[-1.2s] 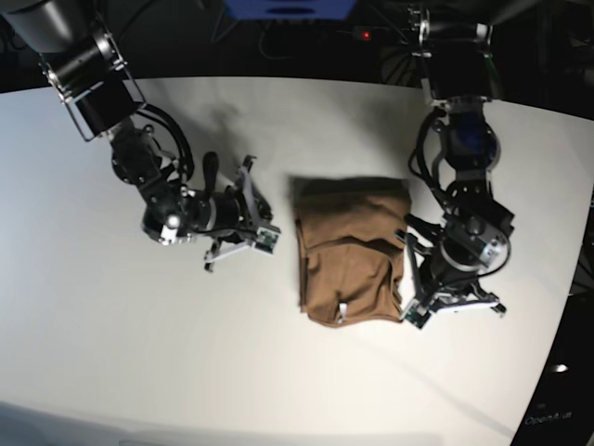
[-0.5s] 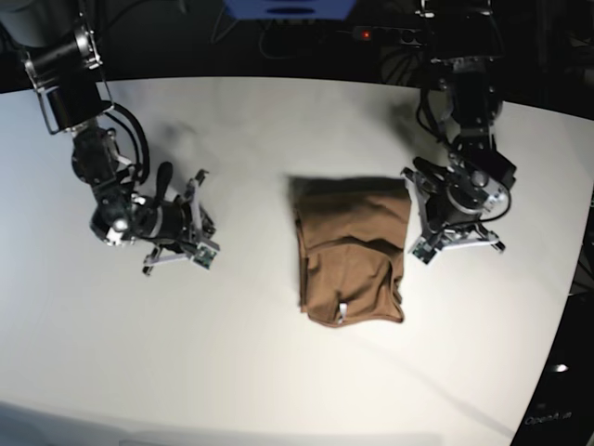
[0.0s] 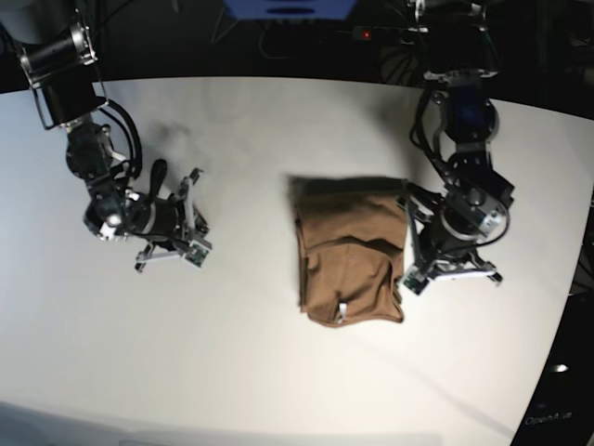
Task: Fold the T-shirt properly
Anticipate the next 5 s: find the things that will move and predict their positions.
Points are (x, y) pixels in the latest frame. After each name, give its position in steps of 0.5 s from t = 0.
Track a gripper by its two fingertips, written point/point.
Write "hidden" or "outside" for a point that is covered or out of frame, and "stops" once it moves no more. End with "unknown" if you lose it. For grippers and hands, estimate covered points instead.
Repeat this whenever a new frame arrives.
robot's left gripper: (431, 265)/(430, 264) (393, 268)/(391, 266) (369, 255)/(367, 253) (380, 284)/(378, 283) (374, 305)/(372, 304) (433, 248)/(431, 247) (506, 190)/(504, 189) (548, 151)/(546, 151) (529, 112)/(528, 111) (507, 80)/(505, 79) (484, 53)/(482, 52)
robot's right gripper: (204, 221)/(204, 222) (205, 217)/(204, 218) (205, 213)/(204, 214) (175, 196)/(174, 197) (159, 183)/(158, 184) (101, 160)/(100, 161) (92, 120)/(91, 122) (92, 71)/(91, 72) (96, 37)/(95, 38) outside/(113, 0) outside

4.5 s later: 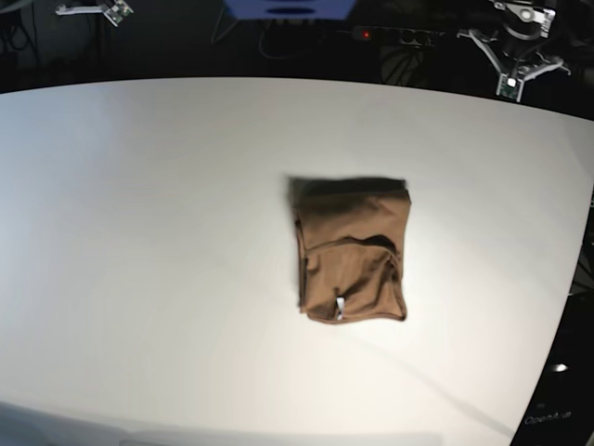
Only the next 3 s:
robot's left gripper: (507, 80)/(505, 79) (484, 53)/(482, 52) (439, 28)/(438, 28) (385, 20)/(384, 19) (371, 24)/(370, 24) (368, 35)/(366, 35) (371, 38)/(369, 38)
robot's right gripper: outside/(113, 0) outside (166, 5)/(166, 5) (163, 16)/(162, 16) (172, 27)/(171, 27) (177, 32)/(176, 31) (177, 31)/(176, 31)

